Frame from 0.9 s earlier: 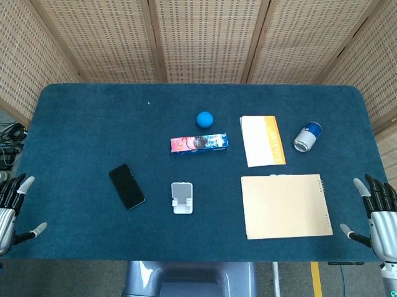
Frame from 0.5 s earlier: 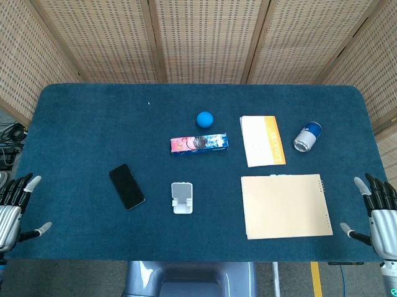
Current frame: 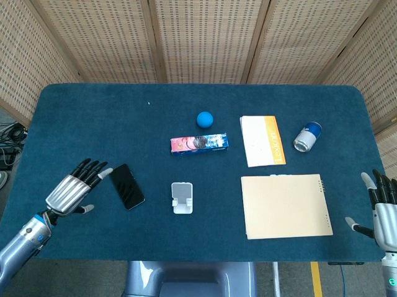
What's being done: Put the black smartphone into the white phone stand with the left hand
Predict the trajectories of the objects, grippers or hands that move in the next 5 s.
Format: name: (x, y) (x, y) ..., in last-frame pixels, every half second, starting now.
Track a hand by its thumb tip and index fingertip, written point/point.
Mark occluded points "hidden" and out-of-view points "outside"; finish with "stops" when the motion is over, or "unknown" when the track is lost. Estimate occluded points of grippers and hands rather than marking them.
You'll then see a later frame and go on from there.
black smartphone: (127, 187) (127, 187) (127, 187) (127, 187) (126, 187) (125, 185) (135, 171) (158, 170) (180, 178) (181, 181) (180, 181)
left robot hand: (92, 207)/(112, 170) (107, 200)/(130, 181) (112, 199)/(138, 183) (116, 198)/(143, 186) (118, 197)/(144, 186) (119, 194)/(142, 186) (128, 177)/(153, 177) (146, 175)/(172, 176) (167, 181)/(194, 182) stops
right robot hand: (346, 218)/(363, 174) (347, 215)/(363, 171) (349, 214)/(366, 171) (350, 213)/(367, 170) (350, 214)/(368, 170) (350, 214)/(367, 171) (351, 215)/(369, 171) (352, 215)/(372, 171) (355, 215)/(376, 171) stops

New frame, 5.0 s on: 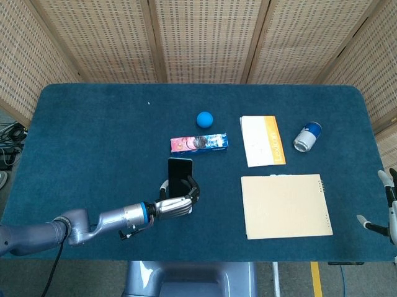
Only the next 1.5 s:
left robot hand: (167, 181)/(194, 183) (168, 187)/(198, 192) (160, 184)/(201, 195) (141, 173)/(169, 162)

